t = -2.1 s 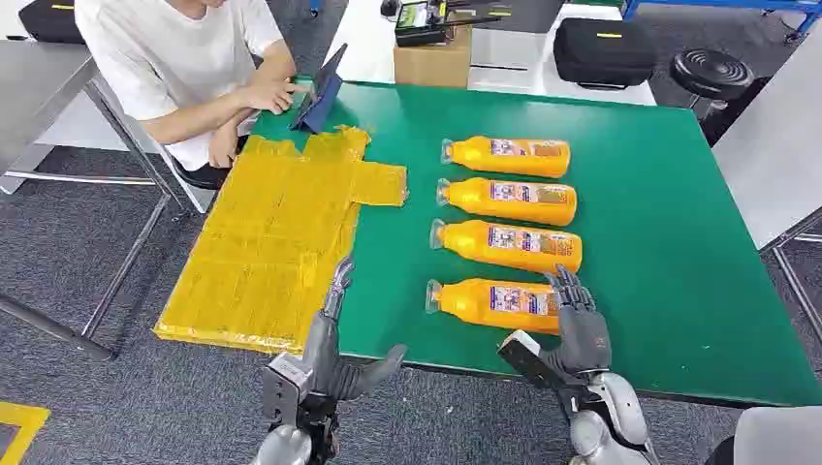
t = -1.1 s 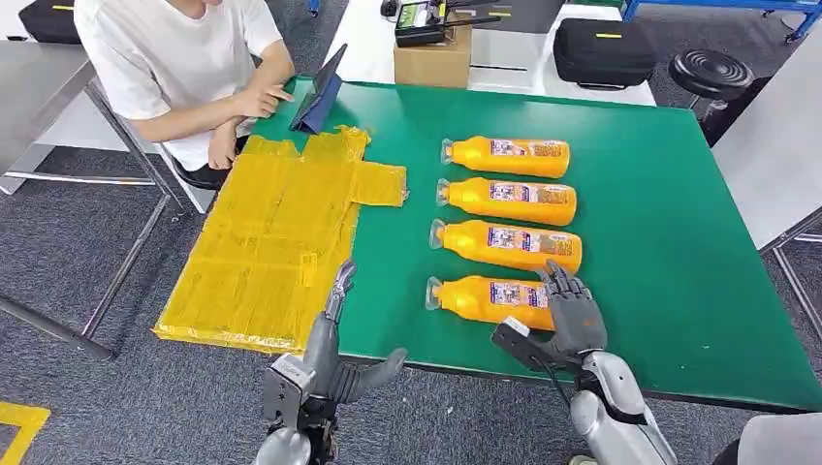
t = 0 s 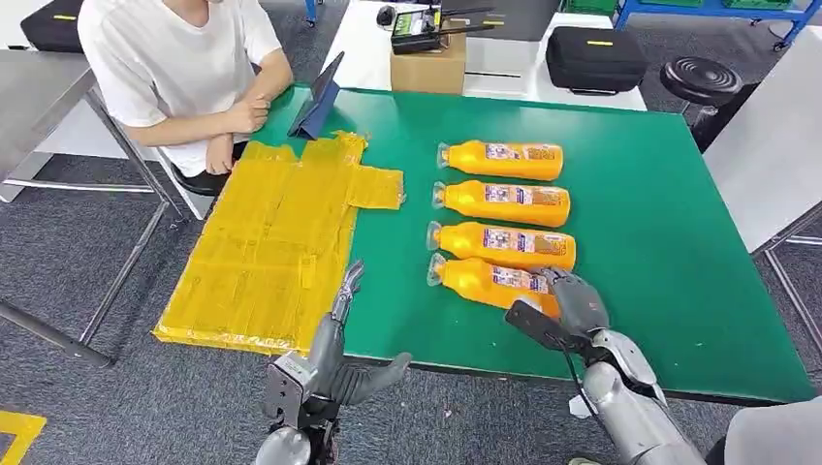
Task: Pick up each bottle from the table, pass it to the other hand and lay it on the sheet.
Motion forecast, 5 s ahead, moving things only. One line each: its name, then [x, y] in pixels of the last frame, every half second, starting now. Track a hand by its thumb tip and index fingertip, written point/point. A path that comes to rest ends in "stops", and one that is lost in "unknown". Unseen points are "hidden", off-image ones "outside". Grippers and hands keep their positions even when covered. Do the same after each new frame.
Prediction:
orange detergent bottle: [505, 286] [482, 290] [462, 272] [415, 286] [392, 302] [390, 308] [378, 319] [359, 309] [341, 300] [322, 290] [323, 274]
orange detergent bottle: [506, 245] [506, 245] [512, 256] [520, 284] [519, 317] stops
left robot hand: [408, 356]/[361, 262] [398, 351]/[356, 283] [416, 361]/[378, 288] [410, 345]/[366, 278] [412, 349]/[361, 288] [410, 350]/[360, 281] [406, 344]/[362, 265] [387, 329]/[339, 265] [369, 314]/[317, 266] [351, 299]/[294, 267] [334, 285]/[336, 240]
right robot hand: [527, 322]/[538, 271] [495, 334]/[514, 283] [474, 317]/[497, 264] [434, 338]/[450, 274] [414, 360]/[421, 289] [411, 360]/[420, 293] [403, 366]/[410, 302] [420, 366]/[428, 290] [437, 365]/[446, 278] [453, 365]/[464, 266] [508, 357]/[530, 253]
human hand on the left: [265, 101]/[270, 109] [253, 19]/[268, 19] [450, 178]/[487, 167] [483, 274]/[531, 264] [488, 299]/[529, 290] [410, 153]/[435, 151] [232, 85]/[244, 87] [232, 98]/[243, 101] [232, 110]/[242, 114] [231, 123]/[242, 127] [231, 123]/[242, 127]
human hand on the right: [231, 162]/[225, 173] [238, 155]/[229, 167] [241, 146]/[233, 160] [243, 135]/[234, 149] [242, 134]/[231, 146] [239, 142]/[227, 155] [238, 141]/[225, 153] [238, 144]/[226, 156] stops

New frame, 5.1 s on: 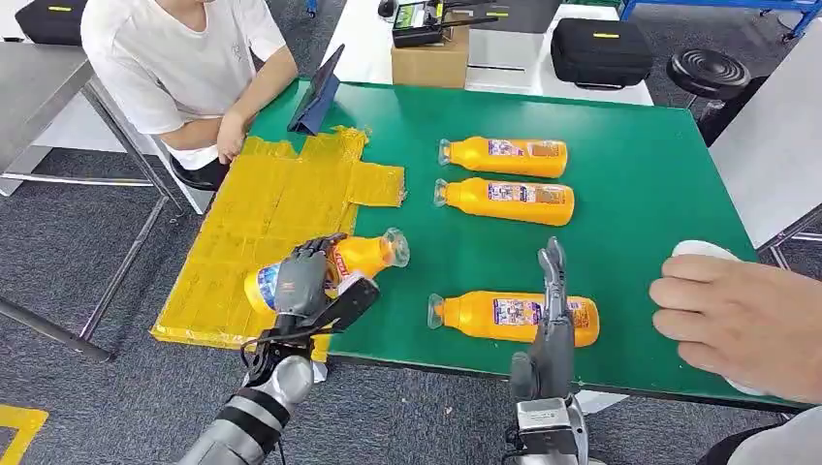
orange detergent bottle: [324, 271] [317, 268] [308, 265] [308, 263] [279, 212] [276, 172] stops
orange detergent bottle: [519, 317] [519, 317] [519, 317] [519, 317] [519, 317] [520, 311] [522, 300] [523, 289] [518, 283] [501, 278] [463, 288]
orange detergent bottle: [507, 200] [507, 200] [507, 200] [507, 200] [507, 200] [507, 200] [507, 202] [507, 203] [510, 219] [513, 267] [512, 306]
left robot hand: [330, 283]/[344, 235] [350, 288]/[354, 230] [369, 292]/[360, 221] [288, 212]/[204, 167] [279, 248]/[191, 180] [295, 259]/[209, 184] [320, 273]/[247, 193] [344, 286]/[284, 202] [382, 322]/[337, 237] [426, 377]/[394, 285] [434, 383]/[405, 281]
right robot hand: [519, 356]/[543, 250] [485, 350]/[511, 258] [465, 348]/[485, 267] [450, 343]/[485, 270] [498, 357]/[520, 283] [511, 344]/[536, 272] [520, 333]/[542, 270] [528, 322]/[547, 268] [524, 316]/[542, 266] [500, 314]/[524, 257] [463, 326]/[484, 259]
human hand on the left: [231, 123]/[242, 127] [222, 107]/[234, 113] [211, 87]/[224, 96] [224, 252]/[227, 276] [221, 191]/[214, 213] [225, 164]/[213, 184] [323, 176]/[329, 186] [421, 187]/[444, 189] [482, 210]/[517, 208] [483, 257]/[521, 256] [448, 233]/[479, 228]
bystander's hand: [710, 259]/[664, 268] [744, 246]/[710, 262] [812, 232]/[794, 257] outside outside outside outside outside outside outside outside

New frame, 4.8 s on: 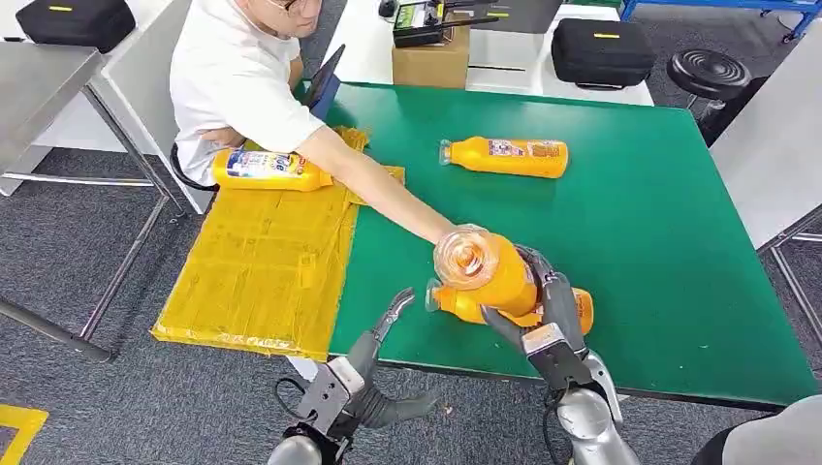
orange detergent bottle: [491, 272] [421, 312] [438, 290] [418, 298] [399, 304] [385, 301] [378, 302] [375, 299] [358, 292] [344, 279] [311, 242]
left robot hand: [437, 397]/[412, 292] [429, 362]/[393, 265] [439, 380]/[408, 301] [434, 363]/[393, 289] [428, 347]/[380, 276] [419, 338]/[375, 256] [415, 331]/[369, 250] [407, 321]/[353, 261] [388, 306]/[325, 261] [378, 294]/[310, 258] [329, 269]/[317, 216]
right robot hand: [484, 308]/[516, 247] [430, 353]/[437, 279] [434, 330]/[457, 267] [418, 338]/[440, 275] [403, 344]/[425, 282] [396, 346]/[419, 284] [390, 347]/[402, 286] [389, 355]/[403, 263] [389, 334]/[421, 250] [435, 348]/[464, 248] [469, 348]/[505, 240]
human hand on the left: [482, 293]/[520, 290] [398, 144]/[417, 134] [209, 89]/[222, 92] [223, 104]/[234, 110] [234, 117]/[244, 123] stops

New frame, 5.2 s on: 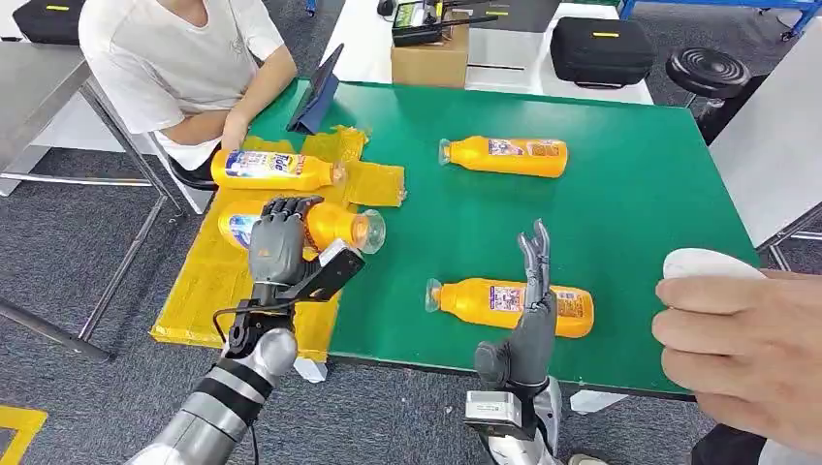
orange detergent bottle: [298, 227] [277, 237] [277, 253] [289, 262] [295, 261] [280, 234] [261, 200] [266, 195] stops
orange detergent bottle: [512, 306] [512, 306] [512, 306] [512, 306] [512, 306] [512, 306] [512, 306] [512, 304] [511, 298] [509, 284] [500, 275]
left robot hand: [310, 259]/[320, 199] [299, 260]/[304, 210] [306, 277]/[320, 225] [327, 288]/[334, 222] [351, 264]/[315, 185] [323, 255]/[257, 178] [283, 250]/[189, 181] [304, 250]/[218, 179] [331, 266]/[259, 190] [348, 274]/[286, 193] [363, 275]/[307, 193]
right robot hand: [483, 348]/[521, 236] [506, 364]/[539, 253] [518, 374]/[546, 267] [517, 367]/[541, 268] [501, 355]/[556, 271] [501, 357]/[549, 280] [506, 362]/[534, 289] [520, 346]/[543, 271] [523, 330]/[545, 259] [527, 316]/[543, 262] [524, 317]/[536, 266]
human hand on the left: [234, 117]/[244, 123] [234, 117]/[244, 123] [234, 117]/[244, 123] [234, 117]/[244, 123] [226, 166]/[226, 184] [224, 176]/[220, 194] [225, 173]/[220, 188] [224, 161]/[214, 181] [225, 58]/[238, 64] [235, 119]/[244, 125] [216, 38]/[230, 44]
bystander's hand: [741, 272]/[659, 290] [729, 235]/[660, 254] [749, 215]/[683, 233] [807, 206]/[783, 218] outside outside outside outside outside outside outside

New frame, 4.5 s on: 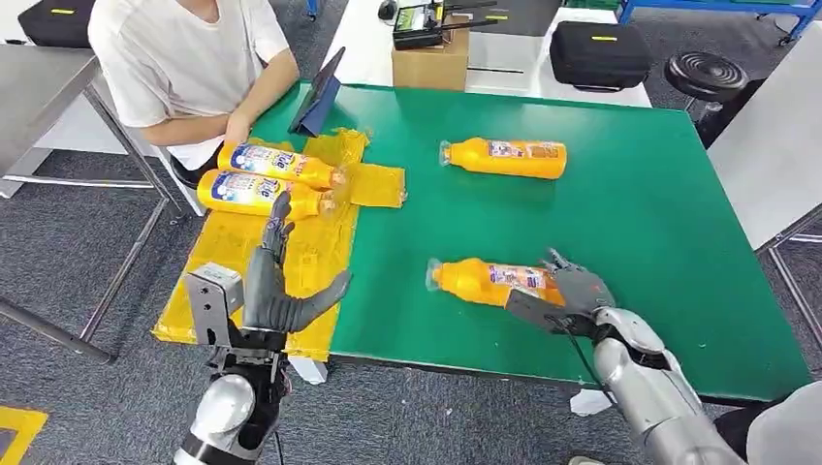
orange detergent bottle: [509, 284] [500, 275] [488, 252] [462, 238] [396, 274] [383, 286] [362, 295] [355, 292] [330, 276] [298, 250] [313, 254]
orange detergent bottle: [506, 155] [506, 155] [509, 166] [509, 202] [500, 308] stops
left robot hand: [348, 274]/[286, 193] [363, 275]/[307, 193] [396, 328]/[354, 242] [423, 375]/[393, 288] [413, 349]/[370, 272] [412, 344]/[364, 266] [405, 331]/[359, 248] [394, 322]/[350, 254] [363, 302]/[311, 261] [327, 276]/[277, 244] [313, 274]/[322, 224]
right robot hand: [527, 316]/[543, 262] [524, 317]/[536, 266] [500, 303]/[525, 250] [463, 297]/[500, 240] [413, 331]/[437, 266] [403, 343]/[422, 276] [387, 359]/[404, 285] [382, 360]/[399, 277] [399, 357]/[415, 258] [450, 357]/[463, 249] [479, 359]/[490, 238]
human hand on the left: [235, 119]/[244, 125] [216, 38]/[230, 44] [351, 99]/[376, 98] [489, 201]/[522, 193] [471, 266]/[499, 262] [373, 118]/[389, 107] [227, 87]/[237, 94] [233, 111]/[244, 117] stops
human hand on the right: [245, 144]/[234, 158] [244, 144]/[233, 158] [242, 142]/[230, 156] [236, 137]/[222, 149] [220, 124]/[202, 128] [226, 130]/[208, 138] [243, 140]/[231, 154] stops

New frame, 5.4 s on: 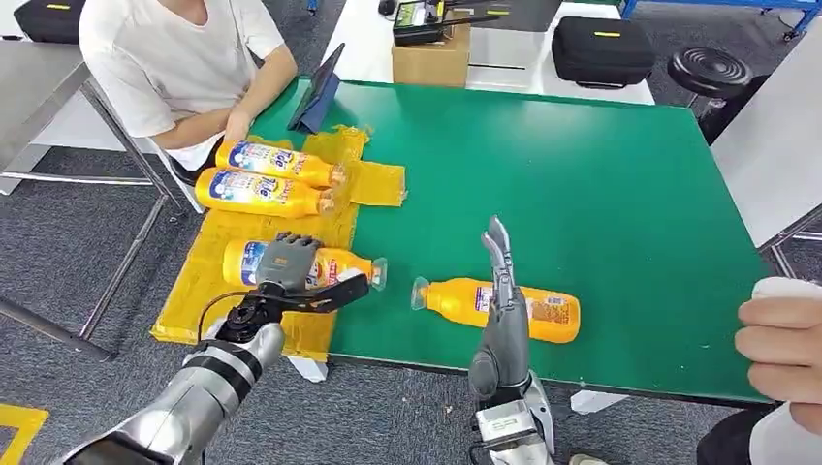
orange detergent bottle: [302, 267] [310, 266] [310, 267] [299, 263] [253, 235] [250, 218] stops
orange detergent bottle: [500, 308] [500, 308] [500, 308] [500, 308] [500, 307] [501, 301] [502, 291] [505, 278] [502, 273] [478, 270] [444, 266]
left robot hand: [311, 285]/[317, 240] [339, 297]/[342, 227] [331, 268]/[305, 195] [306, 245]/[245, 167] [231, 247]/[125, 162] [232, 257]/[119, 165] [256, 263]/[162, 166] [292, 268]/[225, 168] [329, 275]/[276, 183] [363, 296]/[315, 211] [391, 328]/[351, 242]
right robot hand: [480, 360]/[485, 235] [470, 351]/[462, 245] [443, 347]/[458, 245] [433, 346]/[465, 253] [483, 350]/[507, 280] [491, 336]/[514, 268] [500, 321]/[518, 259] [509, 310]/[520, 257] [511, 309]/[520, 260] [488, 312]/[498, 260] [454, 313]/[466, 254]
human hand on the left: [234, 112]/[244, 118] [234, 112]/[244, 118] [238, 180]/[238, 207] [235, 230]/[227, 268] [210, 205]/[202, 222] [205, 185]/[199, 204] [204, 177]/[198, 198] [212, 170]/[206, 188] stops

